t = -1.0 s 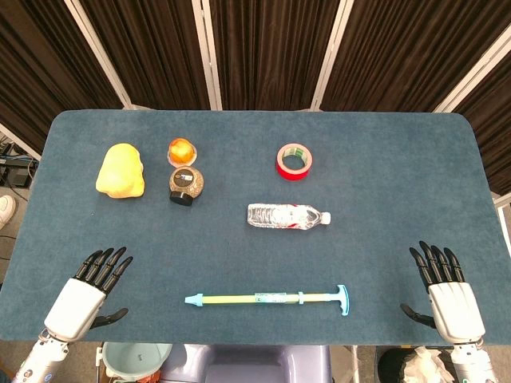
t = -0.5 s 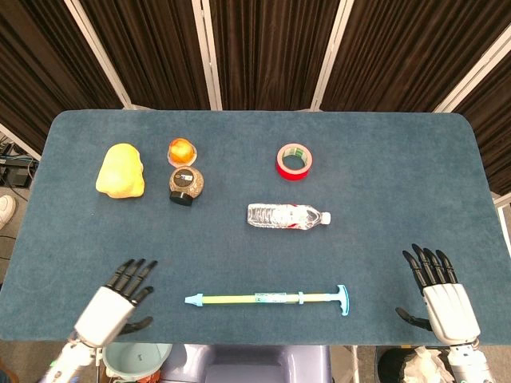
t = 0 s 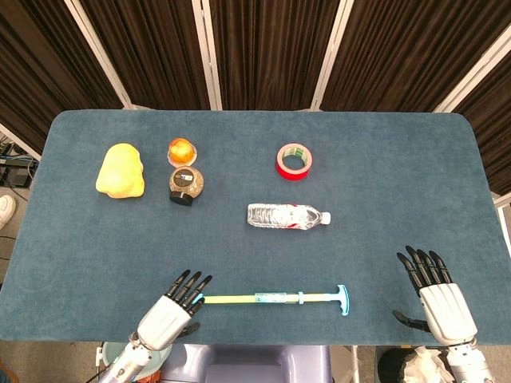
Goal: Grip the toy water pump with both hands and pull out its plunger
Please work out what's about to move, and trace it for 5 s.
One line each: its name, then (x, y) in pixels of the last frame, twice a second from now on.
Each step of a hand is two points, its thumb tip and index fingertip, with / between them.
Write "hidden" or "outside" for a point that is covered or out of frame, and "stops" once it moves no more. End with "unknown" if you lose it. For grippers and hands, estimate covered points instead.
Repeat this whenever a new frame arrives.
blue and yellow-green toy water pump: (268, 298) (268, 298) (268, 294) (264, 287) (270, 288) (274, 280) (277, 286) (276, 289) (278, 291) (280, 290) (278, 283)
left robot hand: (199, 325)/(203, 300) (215, 311)/(220, 285) (218, 301)/(221, 274) (209, 286)/(212, 261) (214, 287)/(218, 267) (219, 291)/(222, 272) (221, 302)/(222, 284) (220, 307)/(221, 288) (222, 308)/(223, 289) (220, 306)/(220, 289) (206, 305)/(205, 287)
right robot hand: (393, 311)/(398, 254) (398, 309)/(405, 251) (397, 311)/(403, 253) (397, 311)/(403, 253) (398, 310)/(403, 252) (388, 312)/(392, 258) (352, 315)/(349, 279) (327, 305)/(323, 277) (321, 299)/(319, 276) (325, 290)/(330, 274) (340, 277)/(348, 261)

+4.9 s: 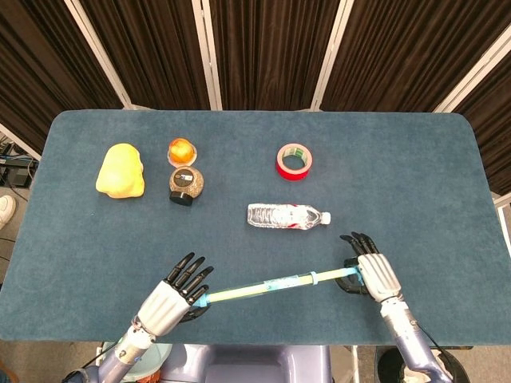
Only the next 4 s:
blue and yellow-green toy water pump: (278, 284) (276, 278) (275, 276) (266, 276) (256, 276) (257, 271) (259, 263) stops
left robot hand: (208, 306)/(208, 287) (198, 304)/(195, 286) (182, 310)/(178, 290) (161, 315)/(156, 296) (144, 321)/(139, 303) (142, 318)/(137, 301) (150, 295)/(157, 269) (136, 293)/(136, 252) (127, 291)/(124, 242)
right robot hand: (337, 278)/(345, 263) (350, 269)/(360, 253) (366, 257)/(376, 240) (367, 252)/(378, 236) (369, 247)/(379, 229) (371, 243)/(382, 225) (368, 255)/(374, 216) (371, 269)/(376, 220) (372, 277)/(377, 223)

